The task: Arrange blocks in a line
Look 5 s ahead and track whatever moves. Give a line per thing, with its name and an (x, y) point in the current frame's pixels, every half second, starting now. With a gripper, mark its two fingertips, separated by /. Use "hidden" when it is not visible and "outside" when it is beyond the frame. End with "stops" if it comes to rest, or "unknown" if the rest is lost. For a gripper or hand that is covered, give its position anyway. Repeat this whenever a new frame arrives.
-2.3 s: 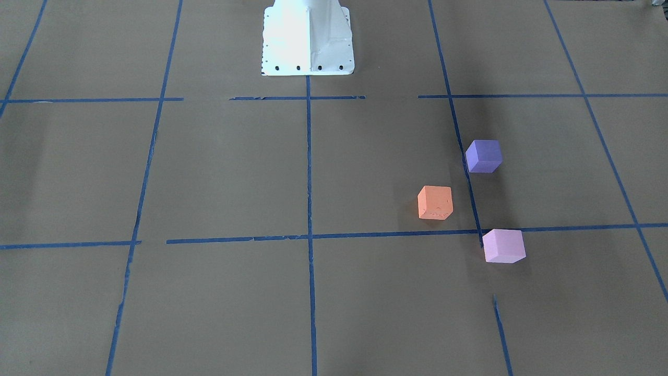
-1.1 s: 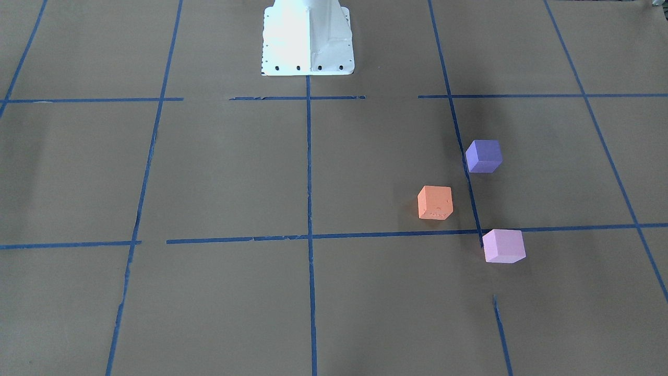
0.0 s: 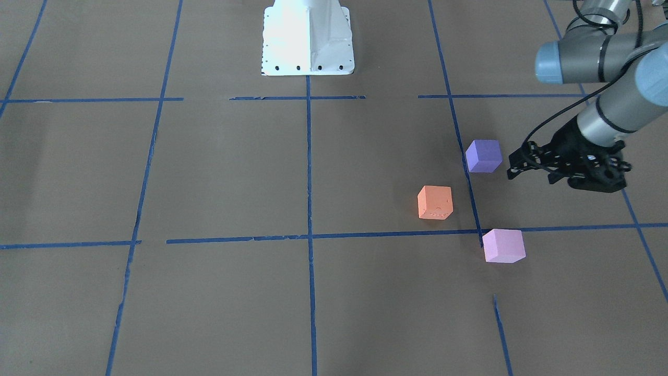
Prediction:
orange block: (435, 203) (435, 203) (435, 203) (435, 203) (435, 203) (435, 203) (435, 203) (438, 203) (461, 204) (482, 203) (498, 197)
robot's left gripper: (529, 182)/(492, 178) (472, 193)/(435, 187) (463, 193)/(428, 191) (458, 196)/(424, 196) (452, 197)/(418, 197) (448, 197)/(415, 196) (448, 199)/(416, 198) (444, 200)/(416, 199) (451, 203)/(428, 203) (492, 197)/(468, 197) (513, 189)/(489, 188)

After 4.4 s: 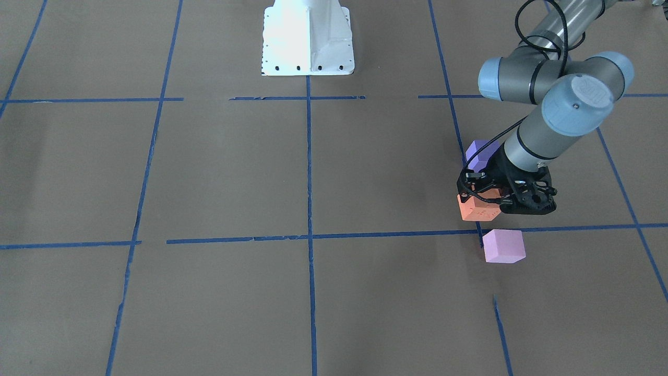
orange block: (479, 205) (495, 199) (509, 194) (506, 198) (504, 203) (500, 202) (497, 201) stops
robot's left gripper: (485, 200)/(461, 199) (510, 190)/(487, 189) (517, 189)/(494, 188) (515, 196)/(492, 195) (511, 199)/(488, 198) (505, 198)/(483, 197) (503, 198)/(481, 197) (501, 198)/(477, 197) (506, 197)/(473, 195) (509, 196)/(474, 194) (517, 194)/(482, 193)

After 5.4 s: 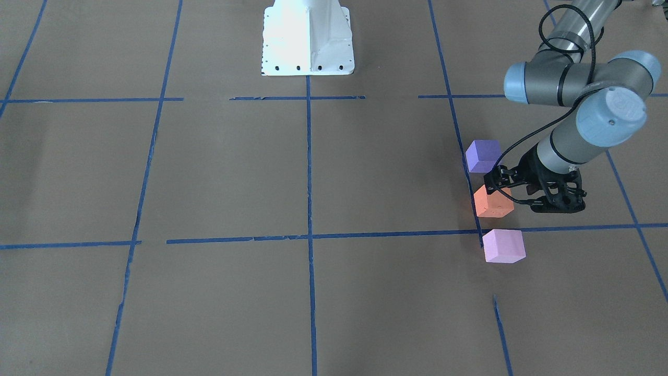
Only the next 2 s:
robot's left gripper: (525, 191)/(489, 190) (591, 194)/(550, 190) outside/(660, 167) outside outside

